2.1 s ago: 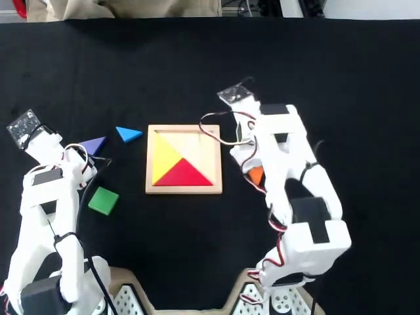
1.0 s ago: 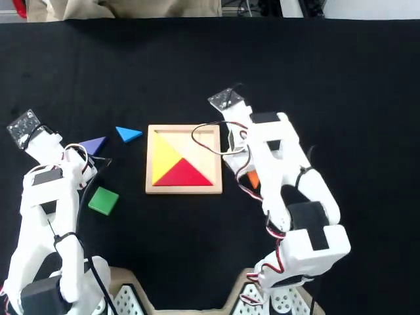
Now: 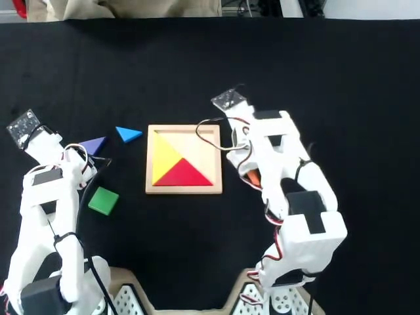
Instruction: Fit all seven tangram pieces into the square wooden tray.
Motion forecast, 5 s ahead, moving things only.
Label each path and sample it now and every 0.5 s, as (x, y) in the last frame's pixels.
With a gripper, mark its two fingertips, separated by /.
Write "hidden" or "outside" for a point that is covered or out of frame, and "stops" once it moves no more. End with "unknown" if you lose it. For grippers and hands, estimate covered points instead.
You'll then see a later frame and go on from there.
orange parallelogram: (254, 170) (259, 169) (215, 154) (201, 161) (201, 163) (204, 163) (204, 163) (206, 160) (207, 162) stops
left gripper: (81, 175)/(87, 171) (81, 175)/(87, 171) (81, 175)/(87, 171) (81, 175)/(87, 171) (81, 175)/(87, 171) (81, 175)/(87, 171) (81, 175)/(87, 171) (81, 175)/(87, 171) (81, 175)/(87, 171) (80, 168)/(90, 164) (75, 143)/(105, 140)
right gripper: (245, 170)/(262, 164) (249, 170)/(266, 163) (205, 152)/(223, 148) (192, 161)/(209, 159) (189, 161)/(209, 160) (183, 156)/(205, 150) (187, 159)/(208, 151) (191, 147)/(210, 142) (196, 148)/(213, 142) (203, 149)/(220, 144) (221, 144)/(240, 139)

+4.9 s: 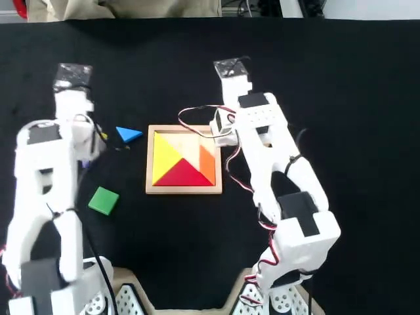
left gripper: (75, 143)/(105, 139) (74, 142)/(105, 142) (73, 142)/(104, 144) (73, 141)/(103, 142) (72, 140)/(102, 140) (73, 140)/(102, 141) (75, 136)/(105, 137) (76, 137)/(108, 141) (73, 148)/(104, 155) (74, 146)/(103, 151) (76, 145)/(101, 150)
right gripper: (221, 144)/(240, 139) (221, 144)/(240, 139) (221, 144)/(240, 139) (220, 147)/(239, 142) (220, 150)/(238, 145) (220, 150)/(238, 145) (224, 147)/(243, 143) (231, 143)/(250, 140) stops

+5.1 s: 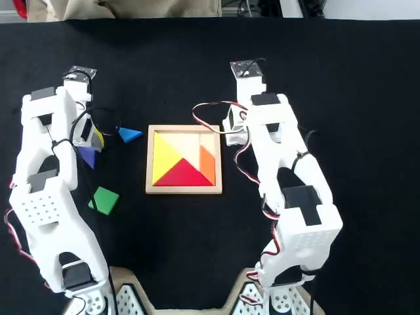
purple triangle: (88, 150) (88, 150) (87, 150) (87, 150) (87, 151) (103, 145) (150, 134) (209, 136) (212, 138) (205, 138) (207, 139)
left gripper: (76, 145)/(101, 150) (73, 147)/(100, 152) (71, 148)/(99, 154) (74, 147)/(100, 154) (75, 147)/(99, 154) (94, 140)/(113, 150) (145, 125)/(155, 143) (203, 126)/(203, 146) (206, 127)/(207, 146) (195, 126)/(199, 142) (192, 126)/(198, 140)
right gripper: (231, 143)/(250, 140) (231, 143)/(250, 140) (231, 143)/(250, 140) (231, 143)/(250, 140) (231, 143)/(250, 140) (244, 137)/(263, 136) (277, 124)/(296, 127) (303, 122)/(320, 131) stops

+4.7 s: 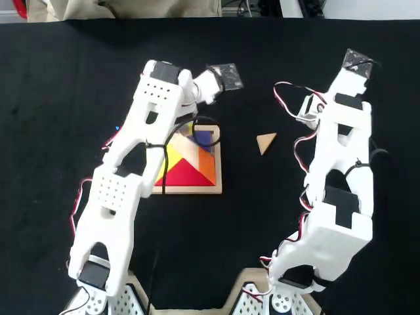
orange parallelogram: (207, 165) (209, 164) (209, 164) (209, 164) (209, 165) (209, 167) (209, 170) stops
purple triangle: (204, 138) (209, 139) (208, 139) (208, 139) (208, 140) (208, 142) (207, 145) stops
square wooden tray: (184, 159) (186, 157) (186, 157) (186, 157) (186, 157) (186, 160) (186, 164) stops
left gripper: (184, 120)/(190, 135) (197, 131)/(203, 143) (167, 109)/(177, 119) (130, 131)/(139, 134) (93, 152)/(101, 149) (81, 162)/(88, 156) (84, 164)/(91, 158) (87, 165)/(94, 160) stops
right gripper: (301, 121)/(318, 129) (301, 121)/(318, 129) (301, 122)/(318, 130) (249, 123)/(266, 125) (198, 123)/(215, 121) (193, 122)/(211, 118) (219, 119)/(238, 116) (241, 118)/(261, 116) (244, 124)/(264, 125) (247, 129)/(268, 133) (249, 132)/(269, 138)

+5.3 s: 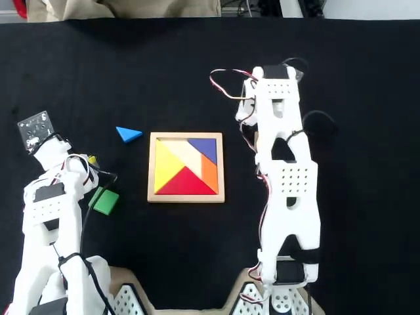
small tan triangle: (262, 140) (262, 139) (262, 139) (262, 139) (262, 139) (257, 137) (226, 133) (204, 153) (196, 161) stops
right gripper: (247, 132)/(268, 138) (251, 129)/(268, 136) (253, 130)/(269, 137) (255, 131)/(269, 138) (256, 131)/(269, 138) (250, 129)/(264, 135) (218, 128)/(234, 128) (195, 149)/(211, 145) (184, 158)/(202, 152) (180, 157)/(202, 152) (180, 157)/(201, 152)

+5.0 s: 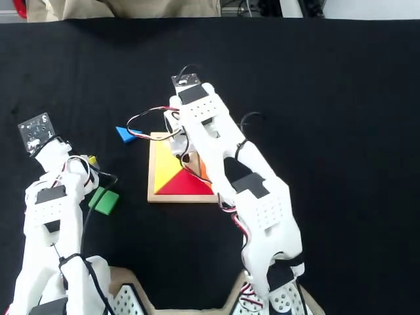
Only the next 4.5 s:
green square: (104, 200) (104, 200) (104, 200) (104, 200) (104, 200) (103, 200) (104, 192) hidden (184, 151) (185, 151)
left gripper: (88, 165)/(95, 160) (88, 165)/(95, 160) (90, 170)/(105, 166) (93, 174)/(115, 171) (89, 189)/(121, 190) (89, 194)/(120, 203) (93, 185)/(119, 198) (138, 162)/(160, 175) (171, 145)/(191, 160) (176, 143)/(198, 157)
right gripper: (180, 157)/(201, 152) (176, 151)/(198, 144) (193, 144)/(216, 139) (211, 138)/(233, 134) (216, 136)/(238, 134) (216, 136)/(238, 134) (219, 134)/(242, 132) (241, 128)/(263, 128) (248, 126)/(270, 127) (248, 126)/(270, 127)

